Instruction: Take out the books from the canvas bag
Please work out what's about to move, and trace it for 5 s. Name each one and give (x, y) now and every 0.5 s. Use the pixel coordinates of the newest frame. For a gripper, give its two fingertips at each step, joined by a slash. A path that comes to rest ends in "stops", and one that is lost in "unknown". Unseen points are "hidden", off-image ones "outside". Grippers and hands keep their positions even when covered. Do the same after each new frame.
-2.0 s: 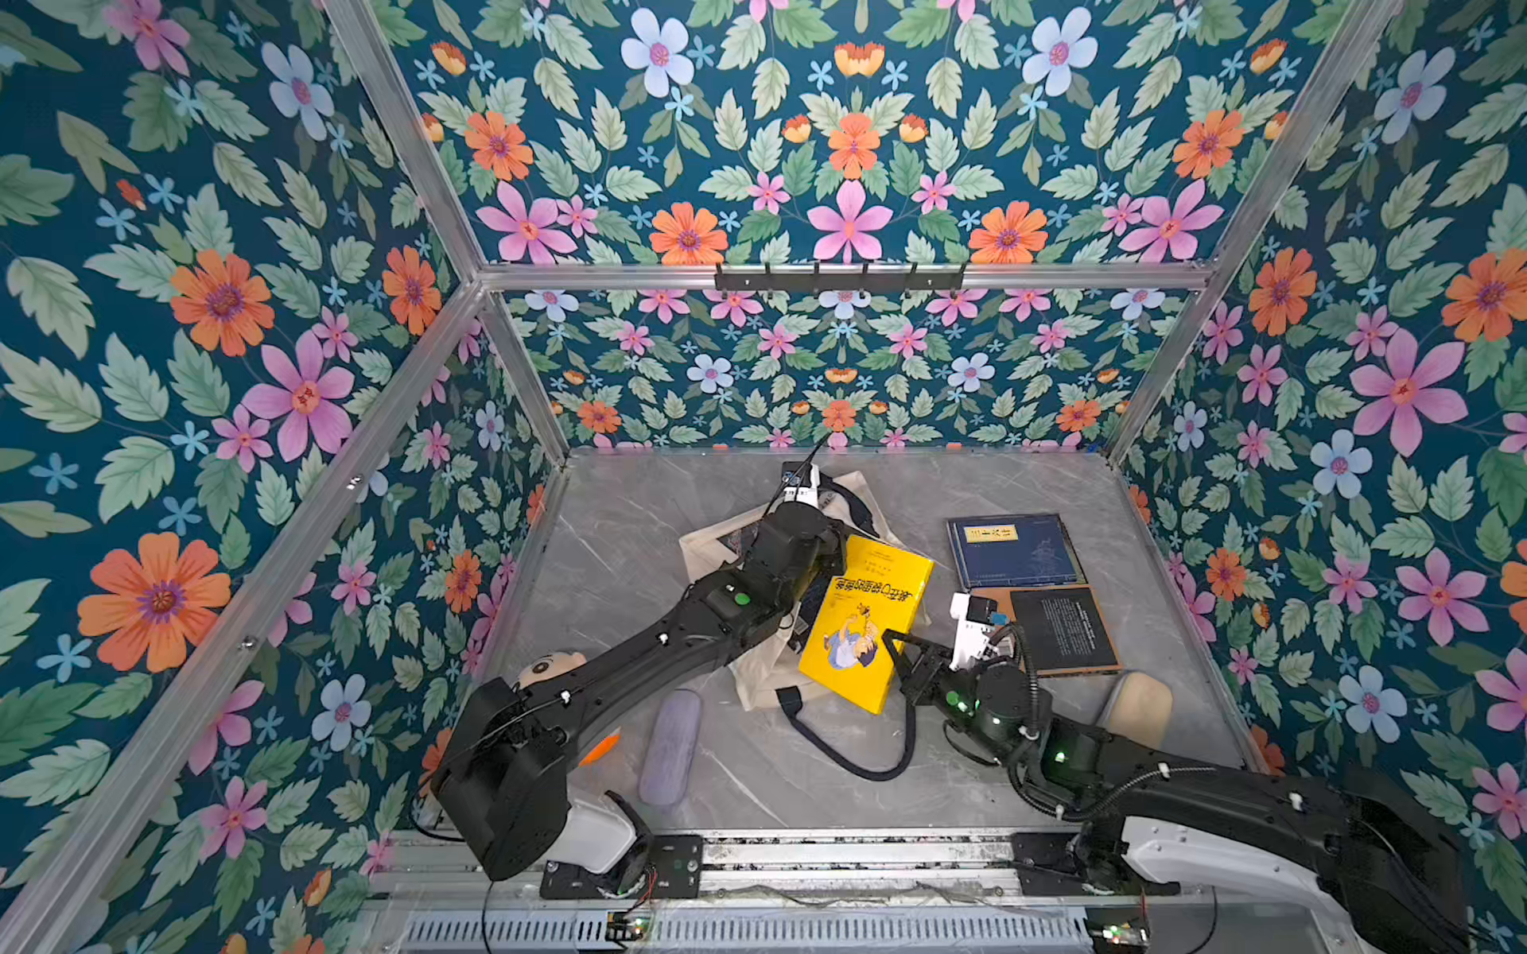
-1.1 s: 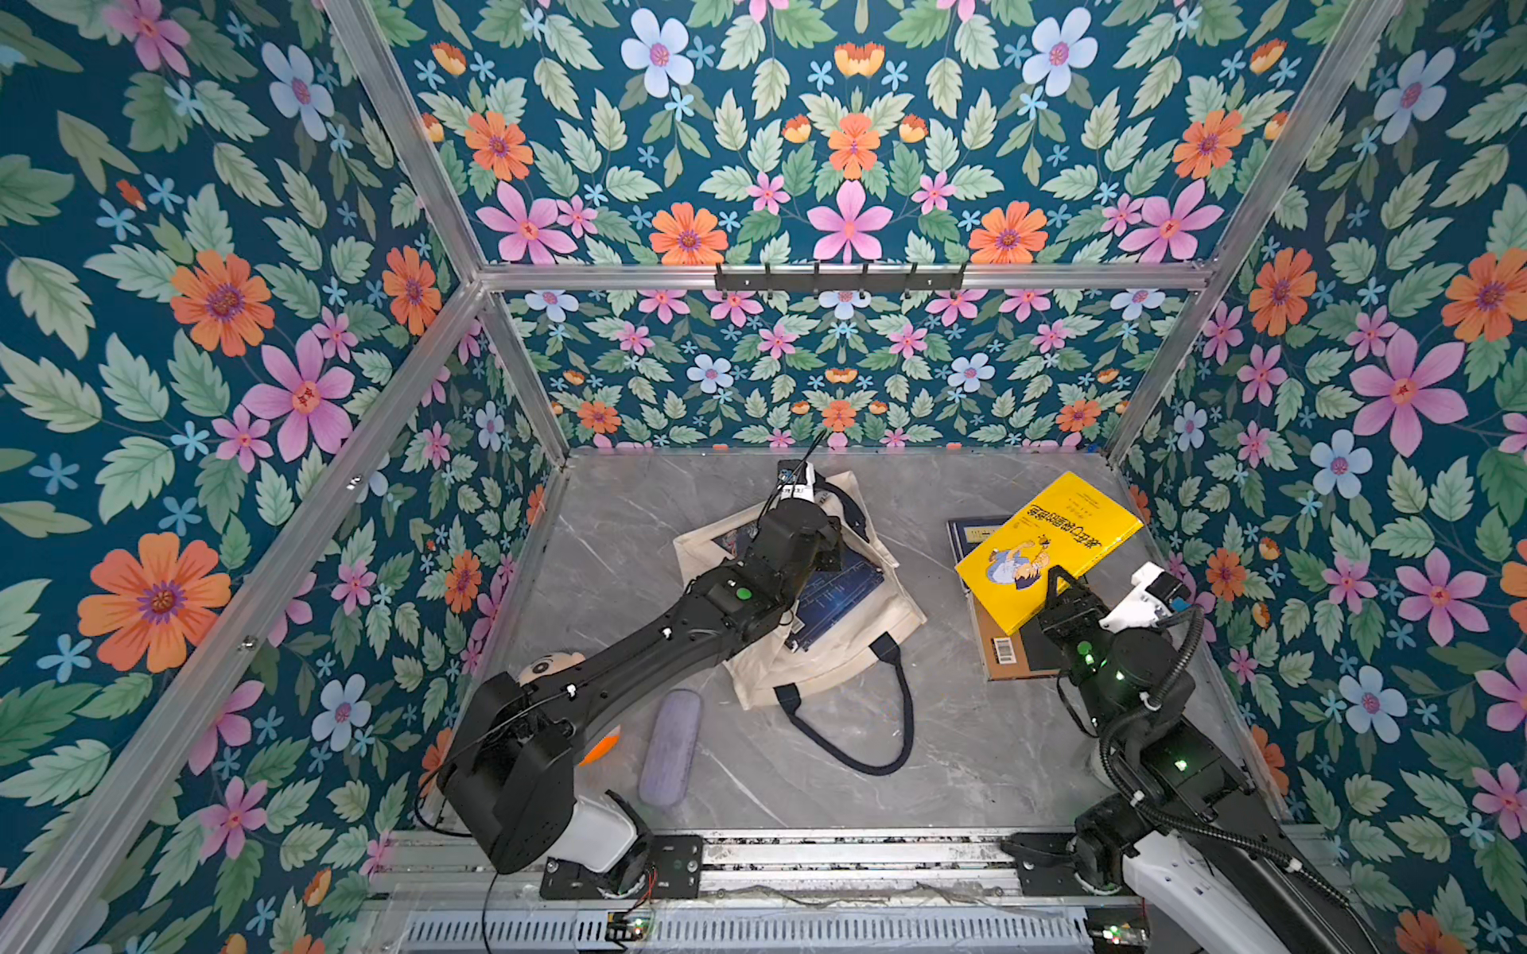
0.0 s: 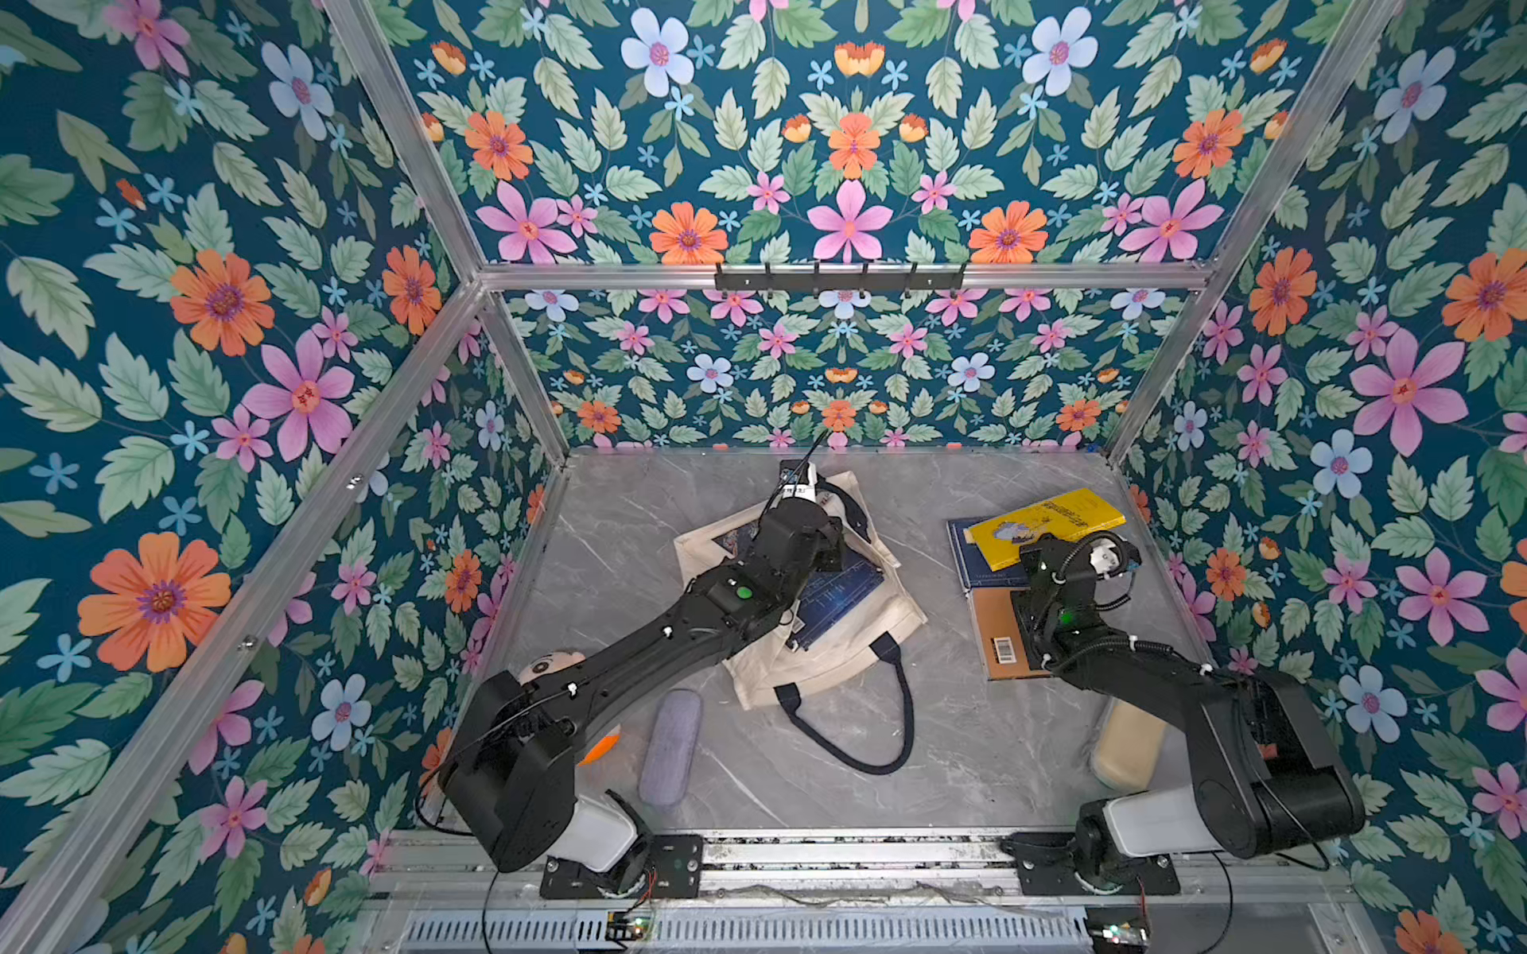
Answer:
yellow book: (1045, 529) (1026, 541) stops
right gripper: (1043, 537)/(1038, 549) (1021, 551)/(1016, 563) (1014, 549)/(1009, 560) (1008, 545)/(1003, 563) (970, 548)/(965, 574) (859, 626)/(864, 659) (807, 644)/(810, 673) (800, 669)/(803, 698) (759, 693)/(766, 728) (771, 677)/(766, 715) (783, 644)/(778, 675)

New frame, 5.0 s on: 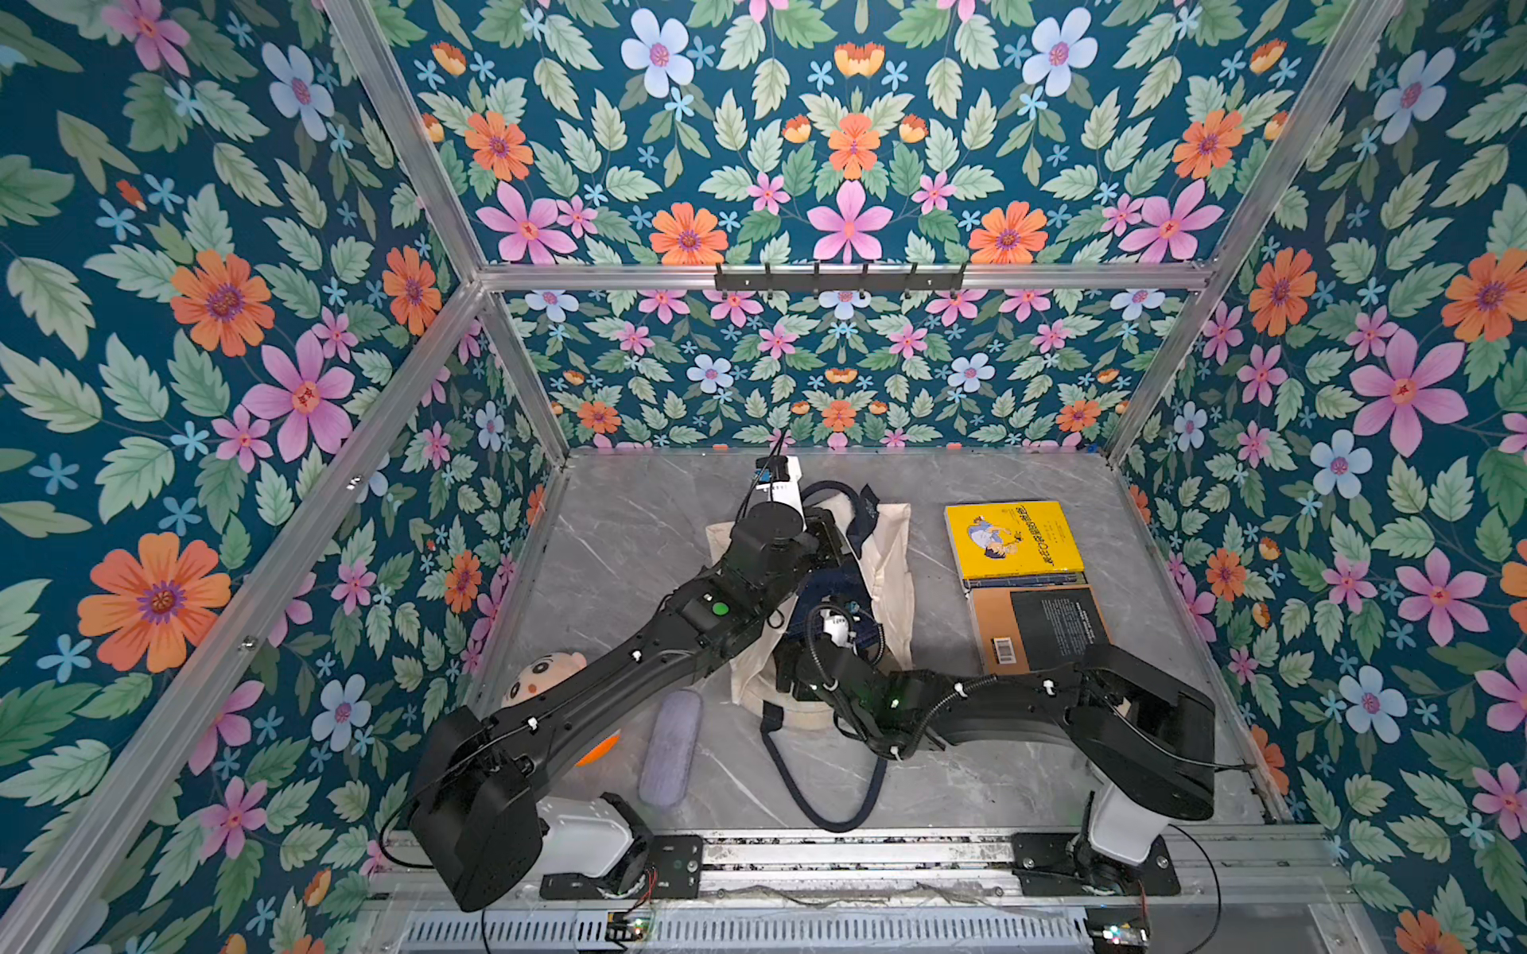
cream canvas bag with dark handles: (814, 615) (809, 615) (816, 620) (818, 618) (816, 603) (812, 607) (806, 610) (794, 605) stops
blue book with yellow label: hidden hidden hidden hidden hidden hidden hidden hidden hidden (868, 623) (961, 619)
right gripper: (783, 644)/(778, 675) (785, 639)/(775, 670) (799, 622)/(790, 653) (806, 606)/(799, 637) (814, 589)/(806, 613) (816, 588)/(810, 606) (819, 588)/(815, 602) (824, 594)/(824, 606) (828, 600)/(833, 611) (872, 604)/(877, 614) (969, 606)/(969, 617)

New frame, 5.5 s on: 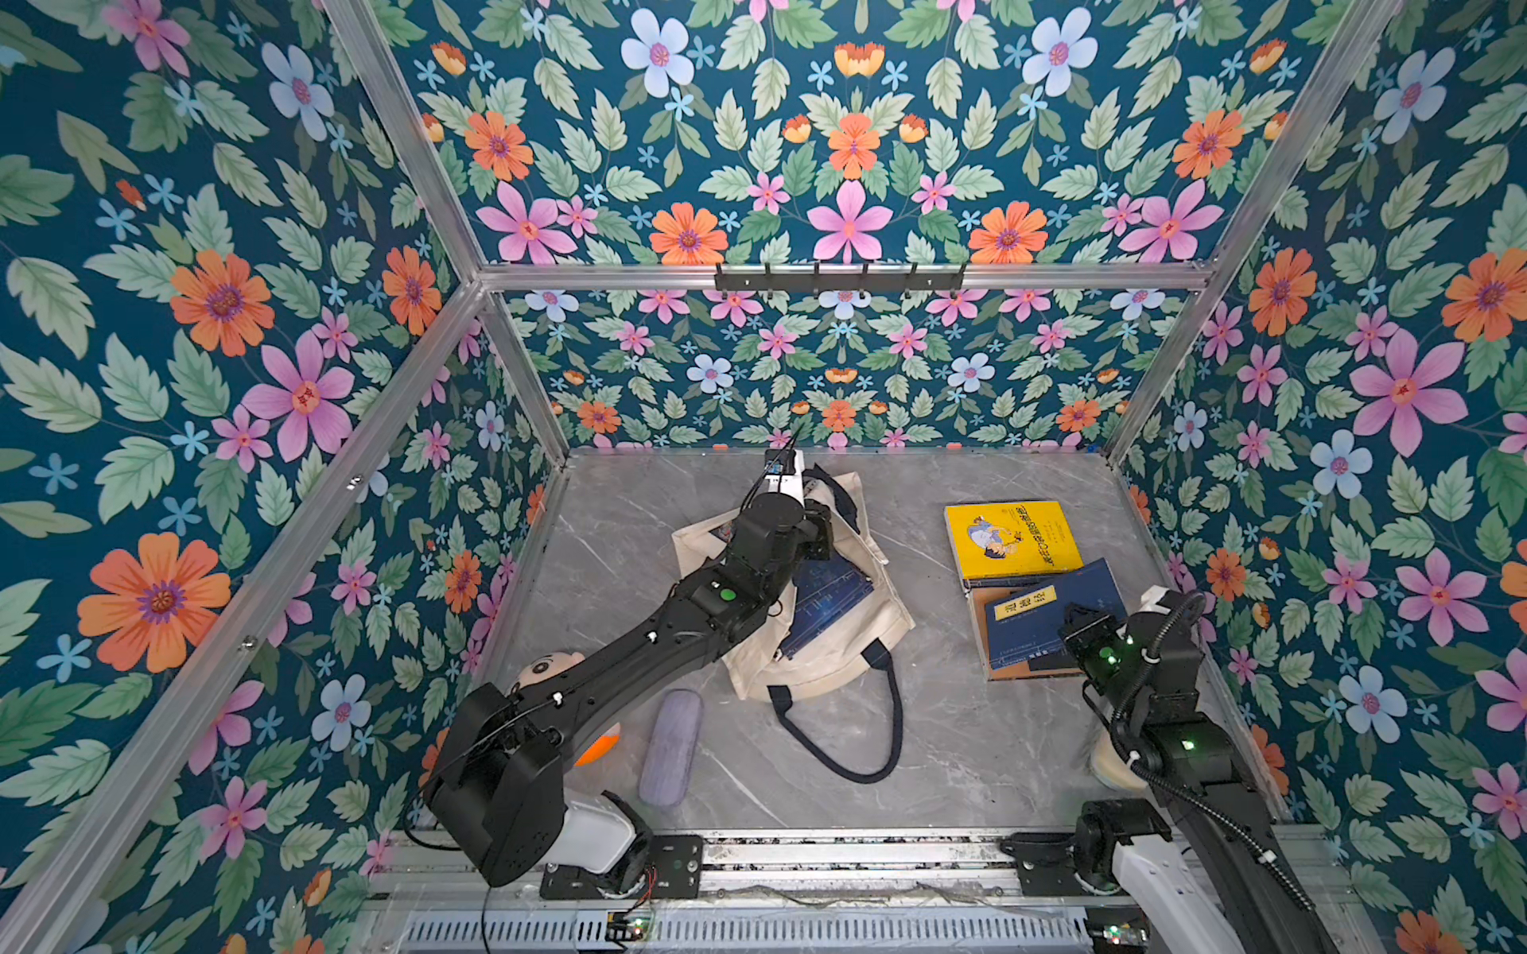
right gripper: (1066, 608)/(1062, 620) (1064, 615)/(1059, 627) (1059, 620)/(1055, 630) (1059, 616)/(1056, 632) (1060, 601)/(1061, 630) (1060, 587)/(1065, 626) (1066, 587)/(1066, 622) (988, 599)/(992, 630) (860, 630)/(867, 662) (793, 631)/(796, 660) (805, 596)/(802, 629)

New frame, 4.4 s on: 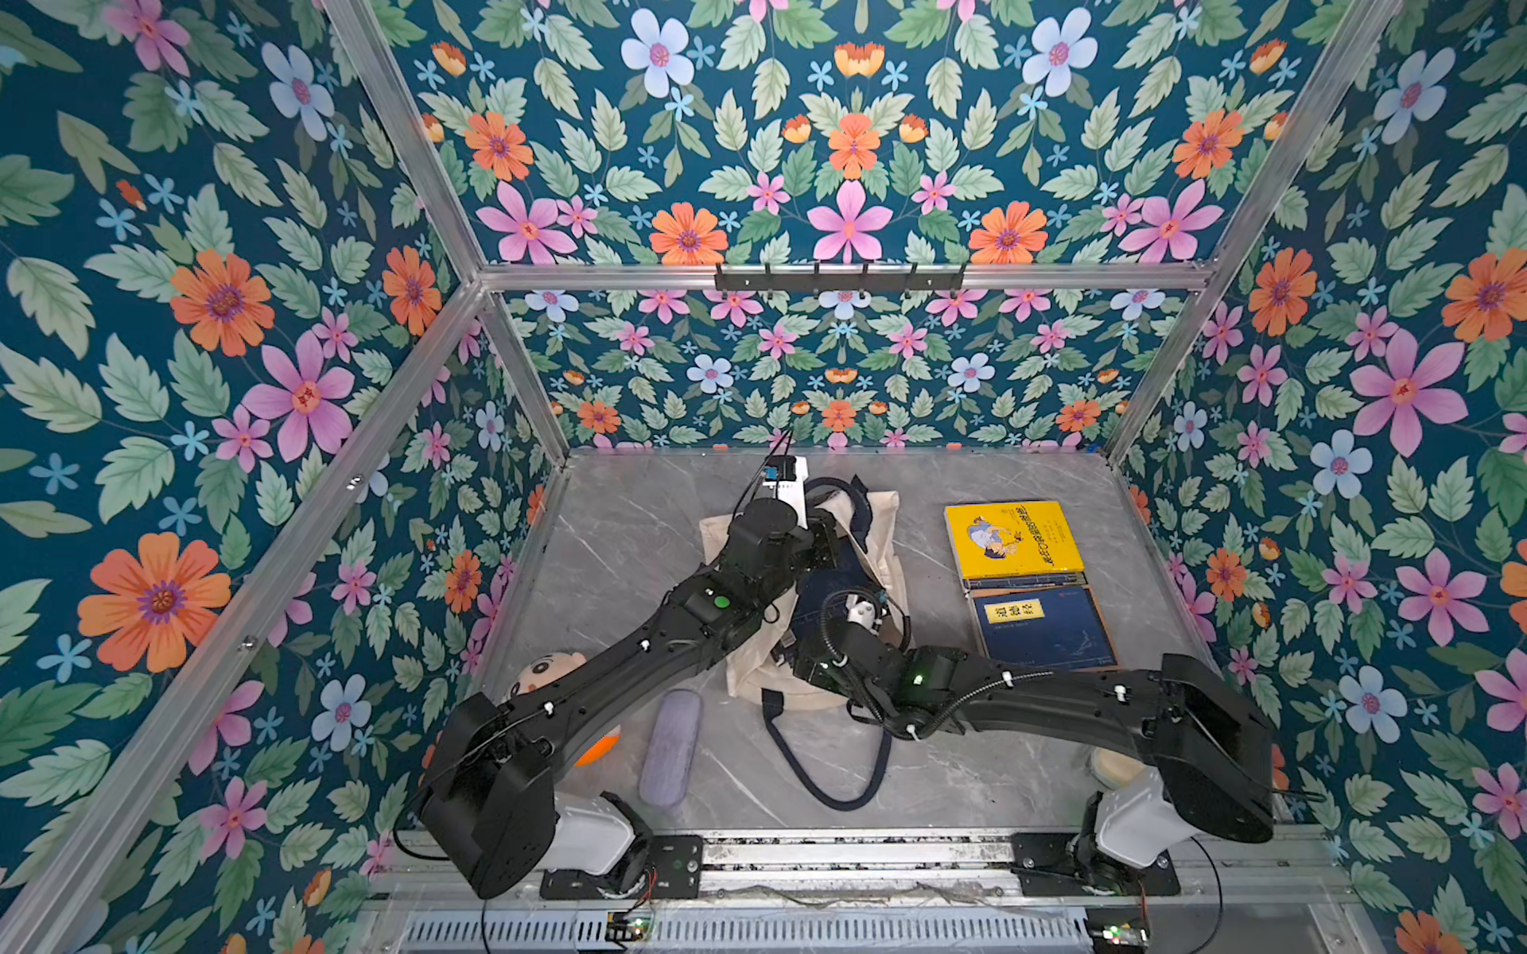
dark indigo book with white text and barcode: (830, 603) (830, 603) (832, 605) (831, 601) (832, 586) (833, 572) (839, 593) (840, 598) (840, 592) (839, 589) (838, 579)
right gripper: (790, 639)/(794, 668) (804, 596)/(802, 630) (808, 594)/(804, 628) (810, 589)/(804, 621) (814, 576)/(807, 605) (818, 556)/(811, 582) (827, 535)/(817, 561) (822, 590)/(812, 620) (802, 630)/(805, 654) (786, 634)/(787, 660) (777, 622)/(775, 647)

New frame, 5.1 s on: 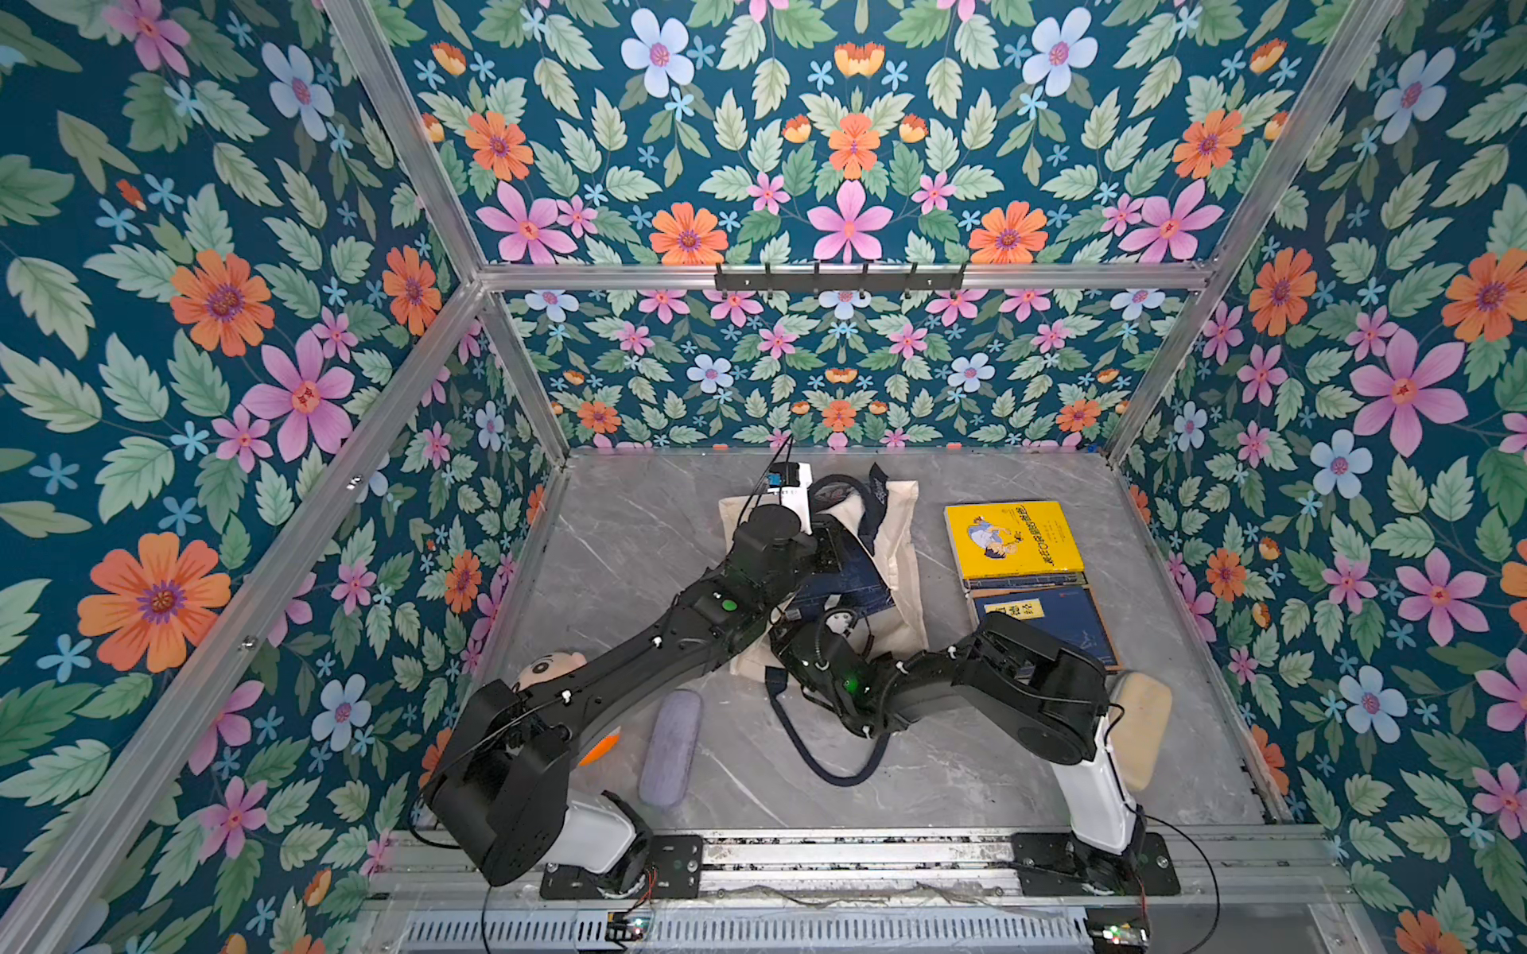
dark indigo book with white text and barcode: (837, 577) (838, 572) (841, 575) (844, 587) (849, 596) (849, 598) (847, 598) (842, 596) (840, 601) (859, 606) (933, 595)
right gripper: (775, 620)/(773, 644) (793, 606)/(790, 626) (807, 599)/(802, 615) (818, 615)/(814, 627) (847, 634)/(842, 651) (851, 613)/(846, 635) (850, 604)/(846, 627) (845, 601)/(842, 620) (857, 605)/(862, 617) (880, 616)/(887, 626) (951, 612)/(957, 624)

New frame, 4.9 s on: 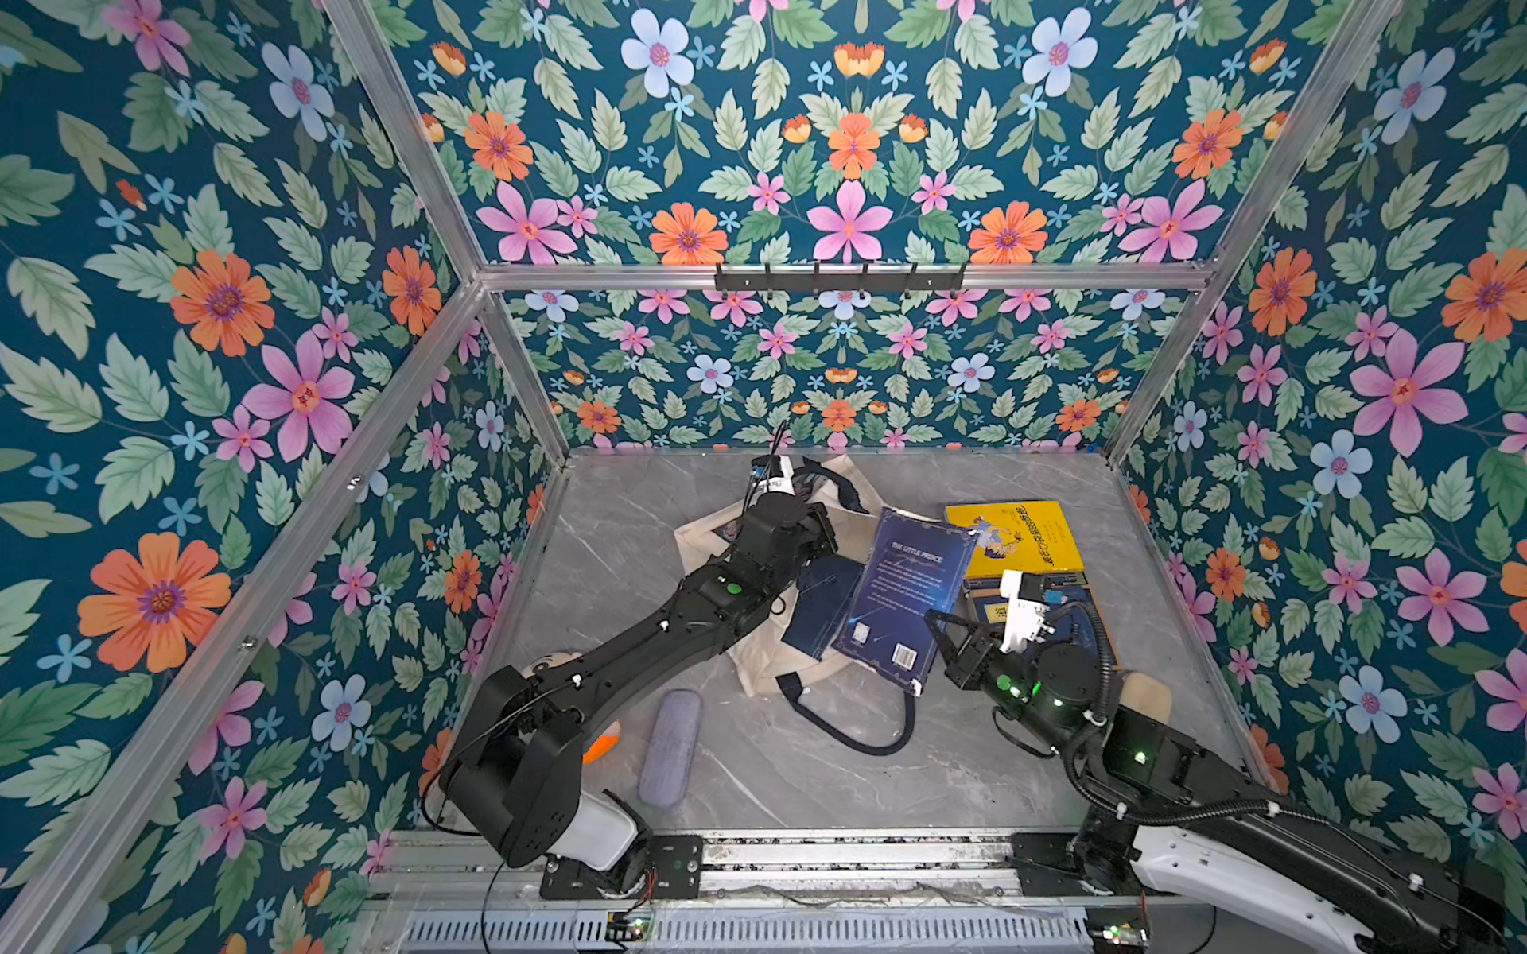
dark indigo book with white text and barcode: (907, 599) (1038, 582) (1055, 596) (1049, 614) (1044, 626) stops
right gripper: (928, 615)/(935, 627) (1043, 599)/(1043, 613) (1055, 618)/(1050, 630) (1052, 634)/(1045, 645) (1047, 641)/(1039, 655) (1040, 634)/(1031, 658) (939, 630)/(940, 655) (859, 626)/(865, 650) (841, 613)/(845, 635) (833, 596)/(837, 620) (828, 603)/(833, 625)

